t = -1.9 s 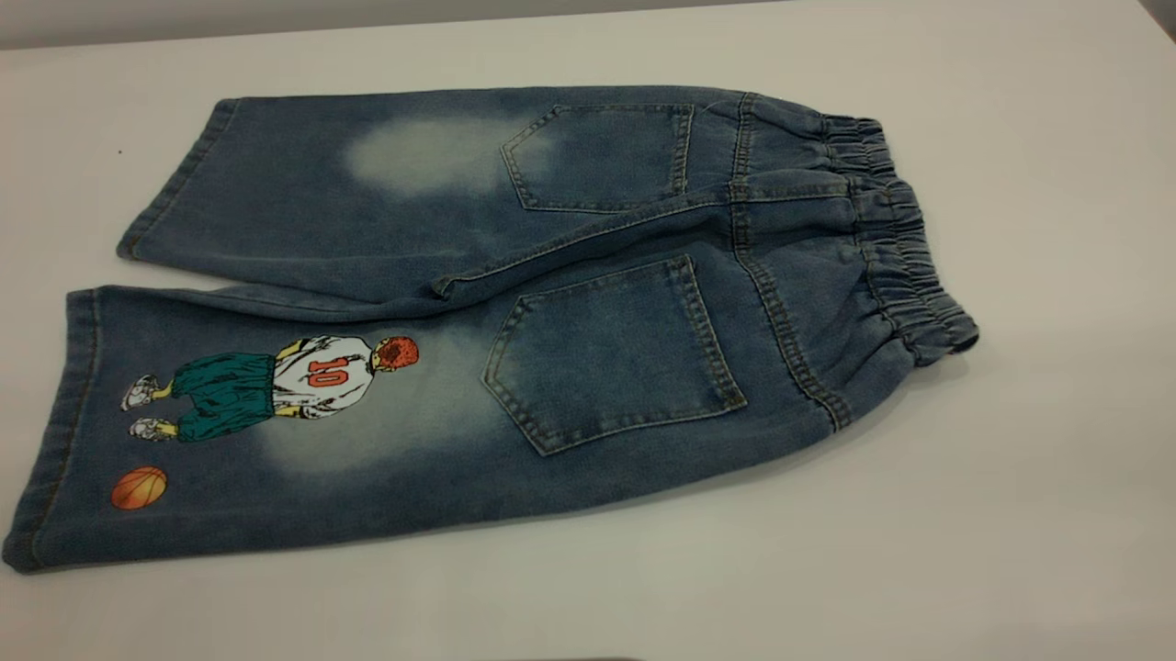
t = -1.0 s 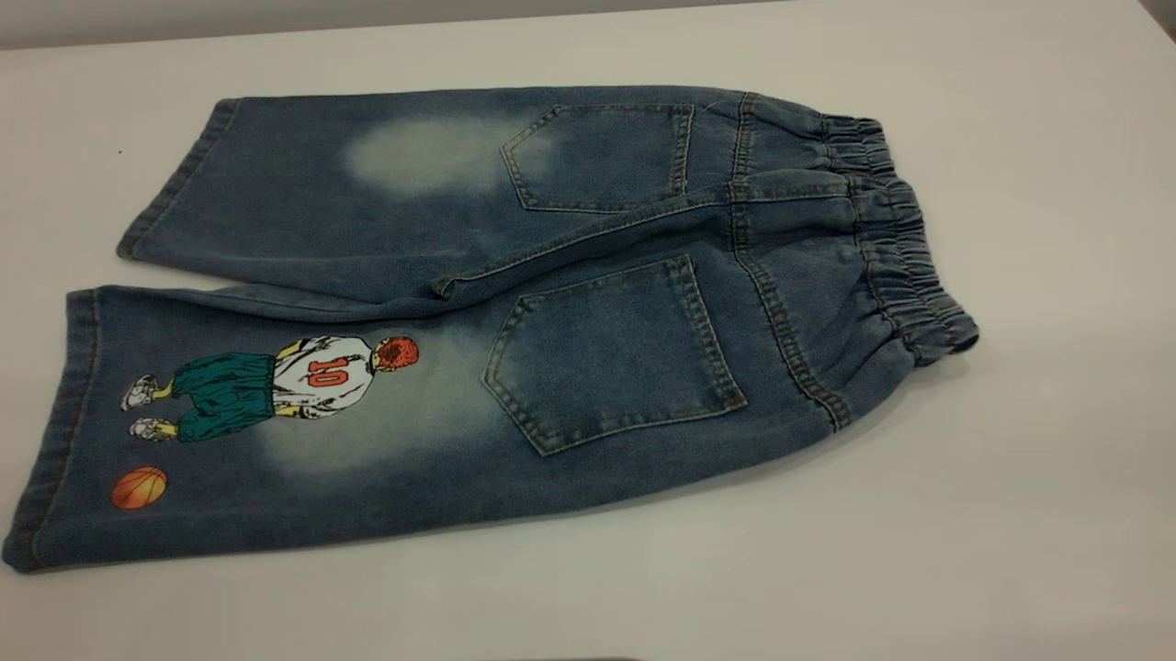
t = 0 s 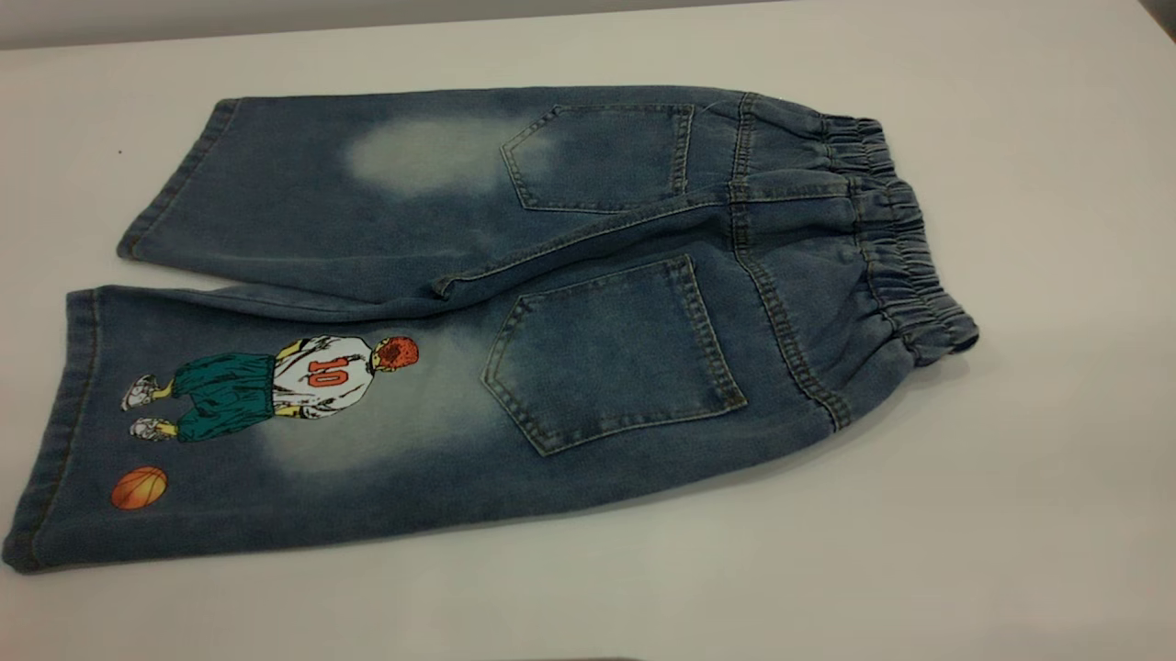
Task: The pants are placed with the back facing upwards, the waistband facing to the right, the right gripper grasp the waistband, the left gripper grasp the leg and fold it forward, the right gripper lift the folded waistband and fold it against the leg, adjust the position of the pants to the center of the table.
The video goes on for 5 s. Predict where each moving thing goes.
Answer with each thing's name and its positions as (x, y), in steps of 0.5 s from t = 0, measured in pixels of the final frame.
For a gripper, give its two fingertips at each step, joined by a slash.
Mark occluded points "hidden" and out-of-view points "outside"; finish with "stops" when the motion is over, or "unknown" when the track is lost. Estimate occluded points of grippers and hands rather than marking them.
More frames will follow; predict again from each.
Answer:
robot's left gripper: outside outside outside outside outside outside/(14, 8) outside/(13, 6) outside/(13, 6) outside/(7, 3) outside/(31, 88) outside/(52, 394)
robot's right gripper: outside outside outside outside outside/(1113, 68) (939, 228)/(1001, 294) (914, 288)/(969, 348) (907, 266)/(960, 322) (882, 286)/(928, 344) (894, 323)/(898, 328) (894, 327)/(898, 331)

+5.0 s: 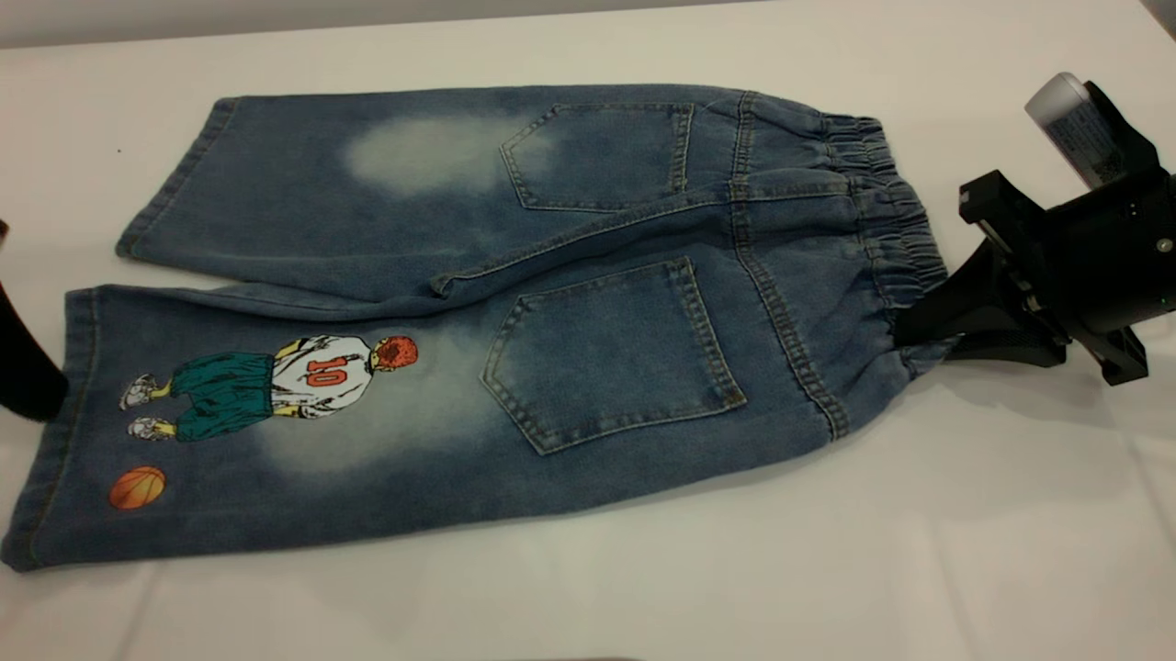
blue denim pants: (481, 312) (481, 312) (481, 312) (481, 312) (485, 307) (501, 268) (484, 212) (470, 166) (499, 158) (520, 147) (521, 150)
robot's left gripper: outside/(52, 394) outside/(48, 491) outside/(57, 540) outside/(73, 561) (46, 540)/(52, 538) (44, 352)/(49, 350) (16, 117)/(20, 116) (82, 103)/(86, 102) (199, 109)/(203, 109) (170, 72)/(224, 81) (223, 122)/(286, 121)
robot's right gripper: (894, 327)/(898, 331) (894, 326)/(898, 330) (894, 326)/(897, 330) (894, 327)/(897, 331) (888, 330)/(892, 334) (890, 222)/(894, 226) (890, 67)/(893, 71) (873, 62)/(876, 66) (859, 63)/(864, 69) outside/(885, 44) outside/(838, 4)

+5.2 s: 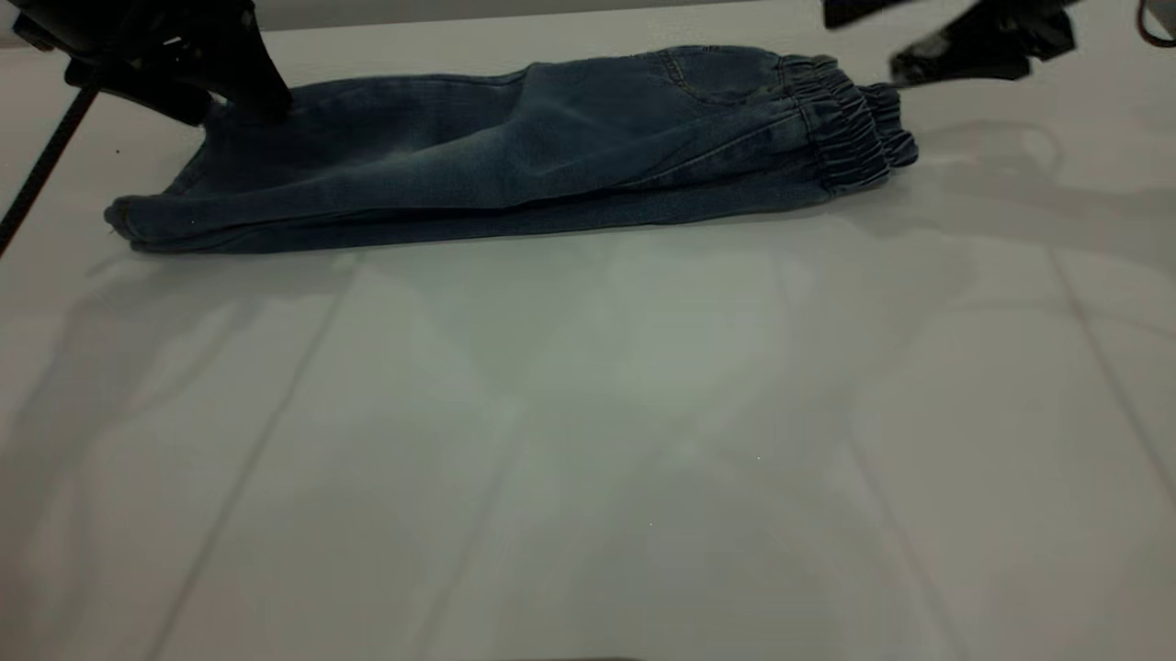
blue denim pants: (520, 152) (520, 152) (520, 152) (462, 158) (454, 153) (503, 149) (593, 120) (575, 116) (545, 117) (519, 115) (493, 114)
robot's left gripper: (221, 114)/(285, 114) (253, 73)/(319, 69) (320, 55)/(387, 55) (405, 169)/(468, 175) (460, 179)/(520, 186) (473, 152)/(533, 157) (473, 90)/(532, 102) (484, 190)/(540, 203) (345, 89)/(402, 98) (299, 195)/(355, 207) (330, 197)/(383, 210)
robot's right gripper: (824, 13)/(865, 63) (855, 52)/(905, 78) (827, 93)/(870, 118) (761, 122)/(803, 146) (738, 155)/(758, 166) (807, 117)/(810, 118) outside outside outside outside outside

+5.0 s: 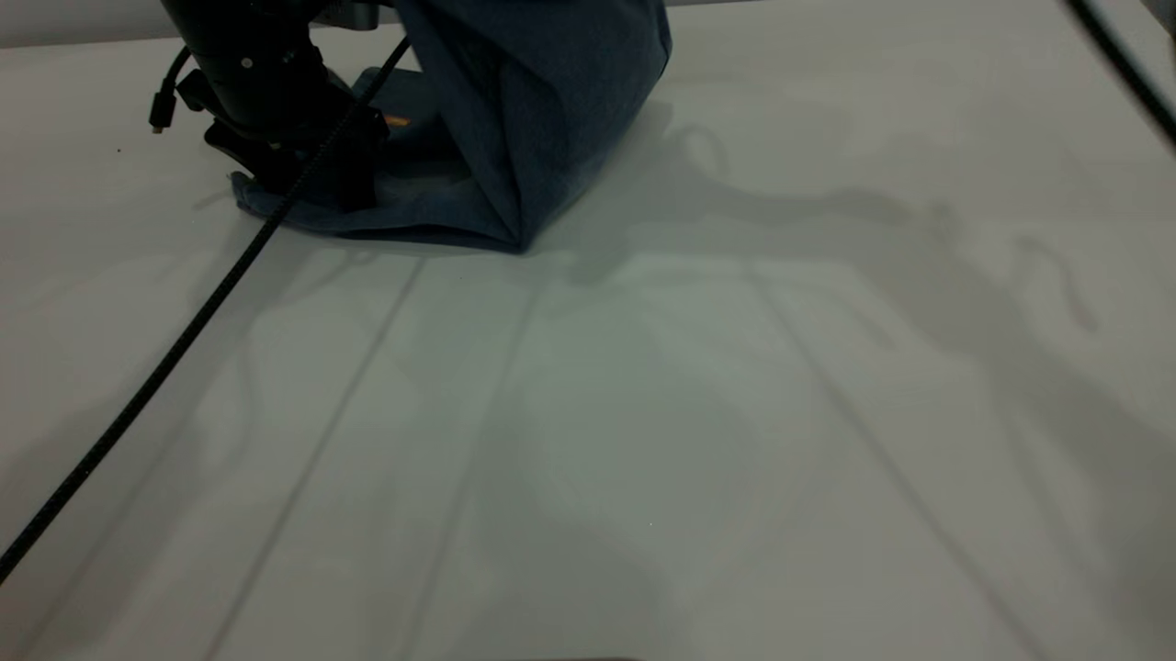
blue denim pants: (493, 114) (471, 127) (449, 140) (437, 147) (436, 146) (431, 145) (426, 143) (419, 154) (419, 154) (419, 157) (478, 161)
robot's left gripper: (330, 197)/(383, 210) (196, 26)/(262, 45) outside outside (419, 44)/(479, 60) (559, 163)/(614, 189) (469, 68)/(521, 108) (386, 33)/(443, 78) (333, 72)/(389, 101) (377, 182)/(413, 212) (477, 201)/(525, 222)
robot's right gripper: outside outside outside outside outside/(763, 18) outside/(782, 23) stops

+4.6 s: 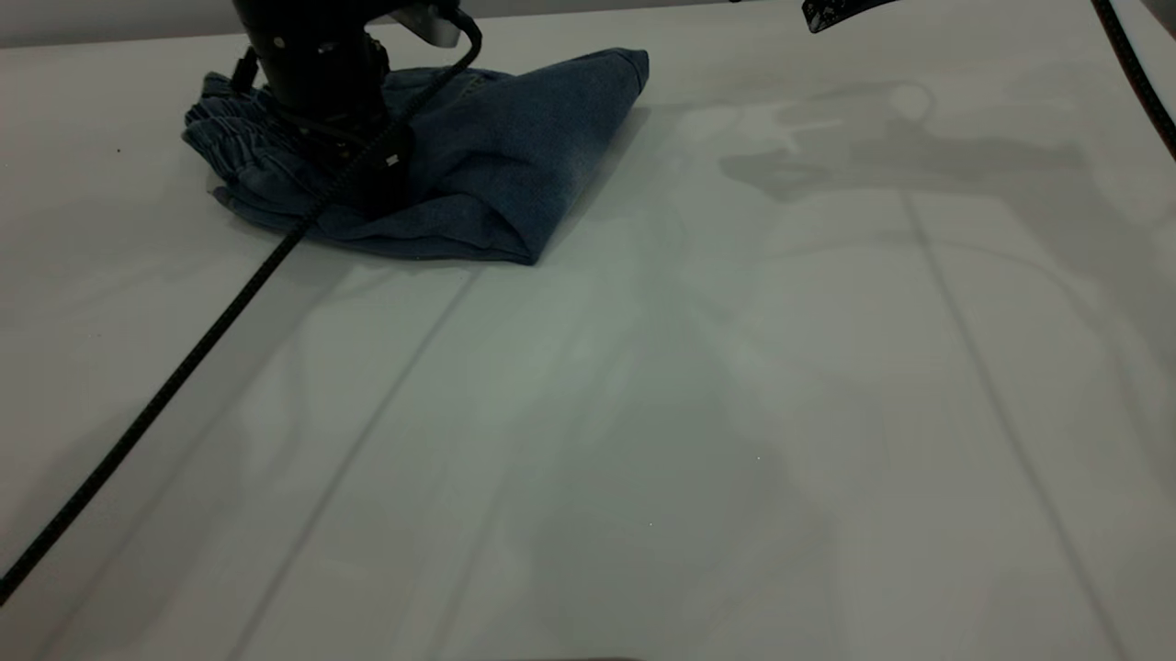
blue denim pants: (419, 158) (493, 162) (526, 163) stops
robot's left gripper: (384, 191)/(417, 222) (507, 207)/(560, 225) (481, 105)/(538, 126) outside outside outside outside outside outside outside outside
robot's right gripper: outside/(781, 28) outside/(782, 27) outside outside outside outside outside outside outside stops

